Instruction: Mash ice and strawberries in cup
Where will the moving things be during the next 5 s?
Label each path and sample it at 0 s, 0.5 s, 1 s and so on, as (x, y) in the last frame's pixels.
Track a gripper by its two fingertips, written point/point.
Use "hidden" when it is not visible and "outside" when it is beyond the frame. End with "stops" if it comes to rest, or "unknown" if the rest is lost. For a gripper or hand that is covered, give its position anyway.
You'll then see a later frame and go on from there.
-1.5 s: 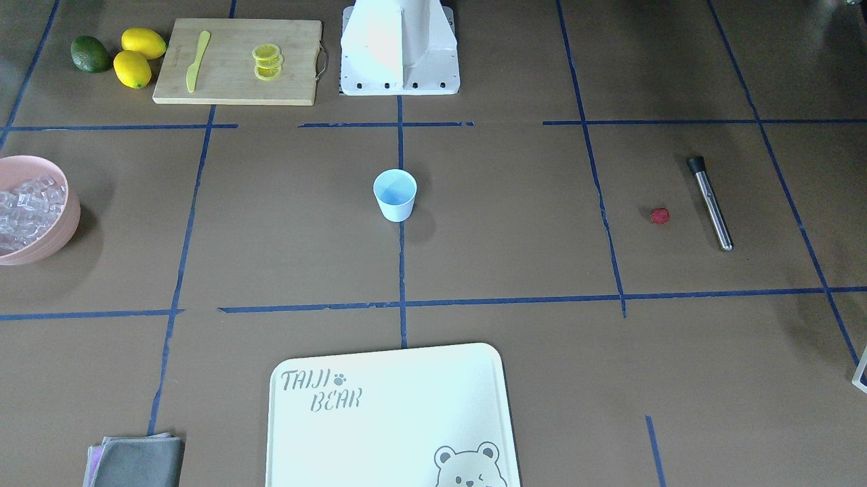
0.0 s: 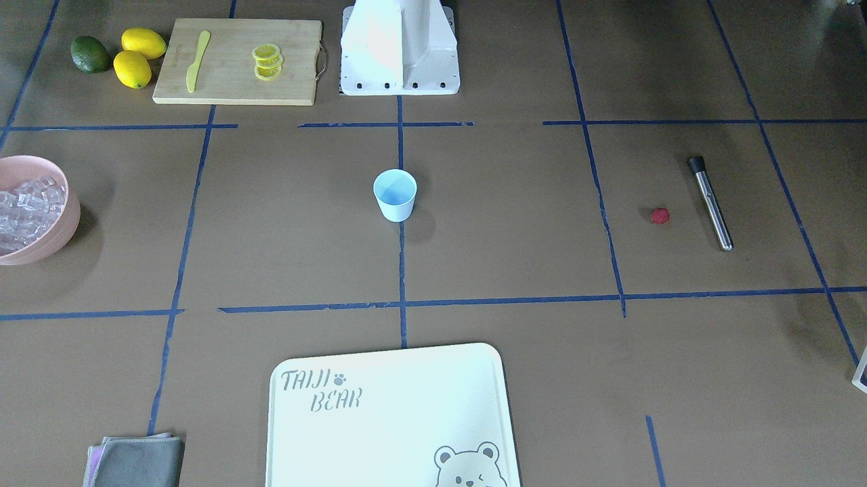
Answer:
clear ice cube: (20, 221) (20, 221) (20, 221) (20, 221) (20, 221) (20, 221) (18, 220) (13, 220) (8, 219) (108, 212) (210, 202)
robot's right gripper: outside outside (15, 227)/outside (23, 222)/outside (26, 223)/outside (26, 223)/outside (21, 222)/outside (16, 222)/(3, 225) (12, 219)/outside (106, 212)/(92, 215) (286, 188)/(273, 190)

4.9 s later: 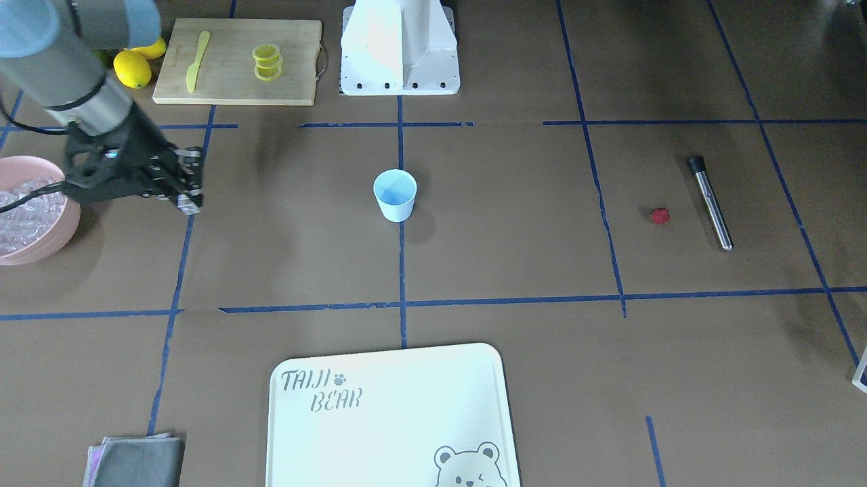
clear ice cube: (188, 206) (270, 190) (352, 174) (393, 177) (394, 199) stops
robot's right gripper: (245, 199)/(231, 201) (370, 167)/(357, 168) (403, 167)/(391, 166) (403, 172)/(391, 171) (419, 170)/(375, 167) (365, 177)/(313, 178) (226, 189)/(167, 199) (129, 190)/(71, 204) (83, 183)/(29, 197) (65, 190)/(16, 204) (54, 193)/(9, 204)

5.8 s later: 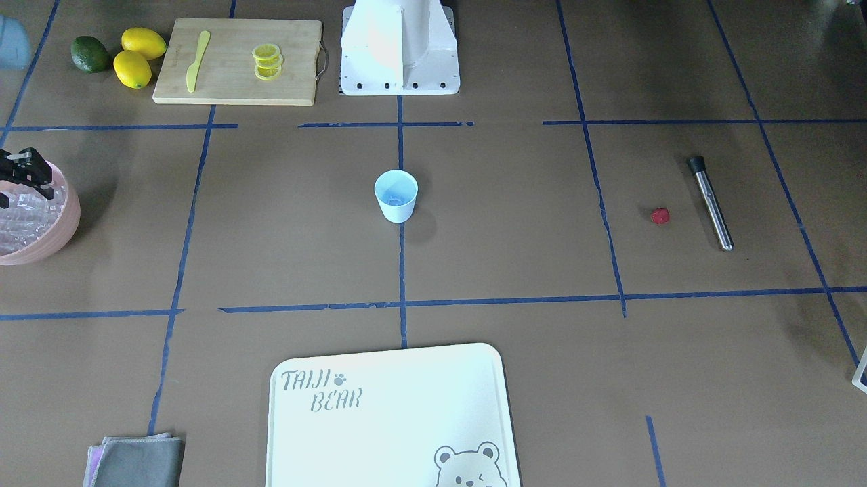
clear ice cube: (37, 202) (37, 202) (37, 202) (37, 202) (42, 190) (84, 180) (224, 176) (364, 173) (399, 173) (399, 179) (398, 187)
robot's right gripper: (52, 197)/(11, 205) (51, 200)/(12, 208) (50, 201)/(18, 208) (46, 201)/(32, 204) (47, 188)/(34, 191) (99, 180)/(84, 184) (273, 180)/(259, 182) (392, 179)/(379, 179) (409, 181)/(397, 180) (408, 182)/(388, 182) (403, 183)/(351, 182)

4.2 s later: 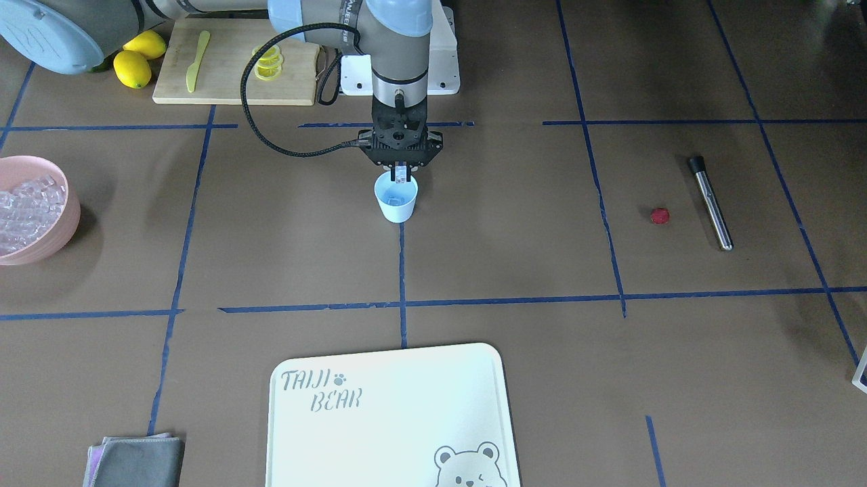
clear ice cube: (400, 173) (399, 182) (398, 190) (397, 198) stops
clear ice cube: (9, 202) (9, 202) (9, 202) (9, 202) (9, 202) (9, 202) (9, 202) (9, 202) (9, 202) (9, 202) (38, 197)
robot's right gripper: (406, 182)/(394, 181) (414, 182)/(379, 181) (361, 184)/(308, 187) (183, 188)/(121, 201) (61, 179)/outside (37, 195)/outside (32, 199)/outside (29, 196)/outside (31, 197)/outside (19, 199)/(6, 200) (32, 188)/(18, 190)

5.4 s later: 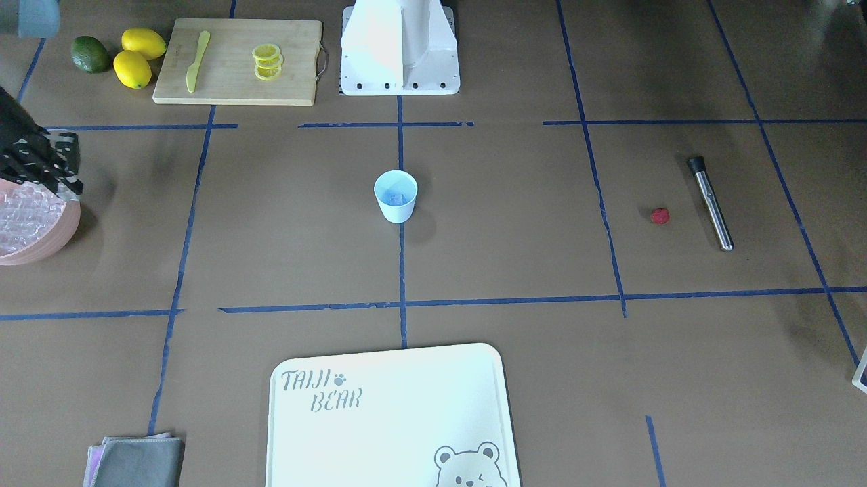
clear ice cube: (68, 192) (202, 187) (336, 182) (403, 184) (401, 192) (400, 200) stops
robot's left gripper: outside outside outside outside outside outside outside outside outside outside (846, 197)/(797, 192)
robot's right gripper: (119, 197)/(105, 199) (274, 177)/(260, 179) (389, 178)/(376, 178) (412, 185)/(400, 186) (408, 185)/(396, 185) (421, 178)/(378, 179) (400, 185)/(346, 186) (286, 217)/(224, 225) (97, 222)/(26, 242) outside outside

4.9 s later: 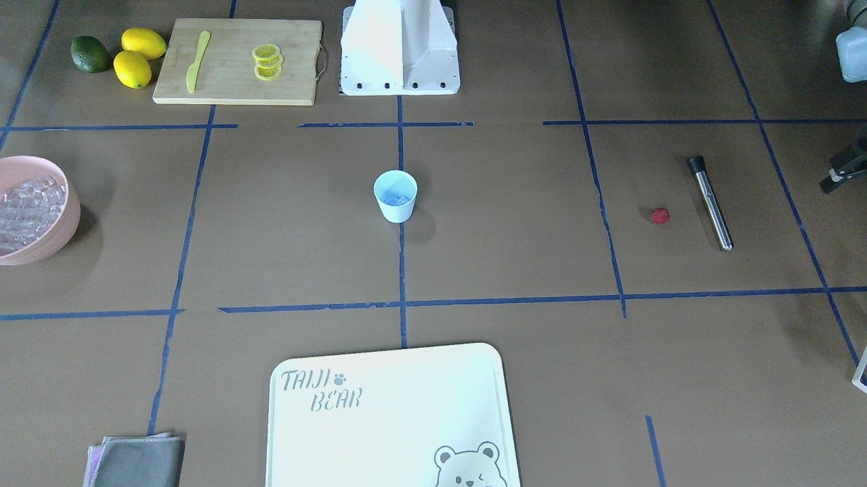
red strawberry: (660, 215) (660, 215) (660, 215) (660, 215) (660, 215) (661, 216) (640, 212) (609, 206) (579, 199) hidden hidden
robot's left gripper: outside/(823, 190) (765, 194)/(719, 193) (709, 207)/(665, 209) (688, 216)/(645, 218) (682, 215)/(642, 217) (667, 218)/(652, 219) (661, 215)/(647, 215) (632, 205)/(616, 206) (561, 200)/(544, 202) (446, 211)/(430, 215) (410, 196)/(394, 200)

